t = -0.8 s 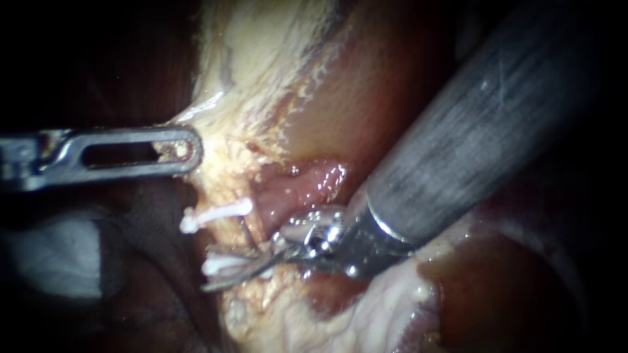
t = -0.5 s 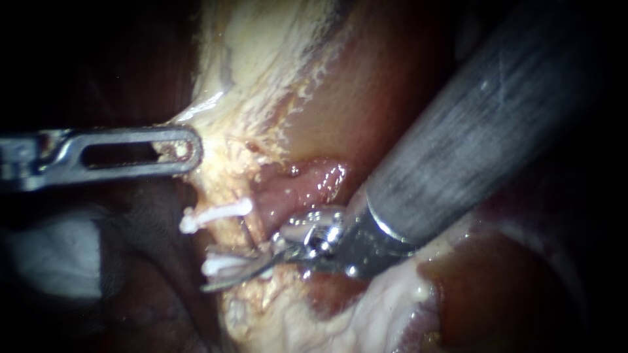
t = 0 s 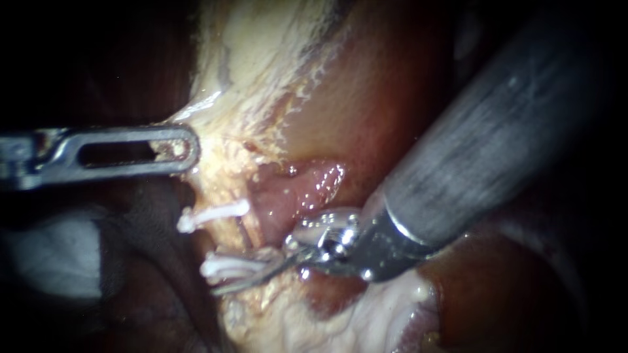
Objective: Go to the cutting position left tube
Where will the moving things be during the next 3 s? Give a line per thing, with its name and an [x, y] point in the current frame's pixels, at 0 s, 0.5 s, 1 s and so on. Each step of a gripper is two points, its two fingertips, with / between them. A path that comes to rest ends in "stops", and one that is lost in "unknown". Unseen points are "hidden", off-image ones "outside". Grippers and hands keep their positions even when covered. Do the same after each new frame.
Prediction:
pale tissue tube with white clips: [228, 239] [222, 240] [222, 242] [221, 244] [218, 246] stops
right gripper: [211, 293]/[215, 252] [249, 285]/[249, 242] [229, 282]/[234, 240] [205, 286]/[212, 243] [194, 285]/[203, 243] [174, 284]/[188, 243] [161, 282]/[179, 242]

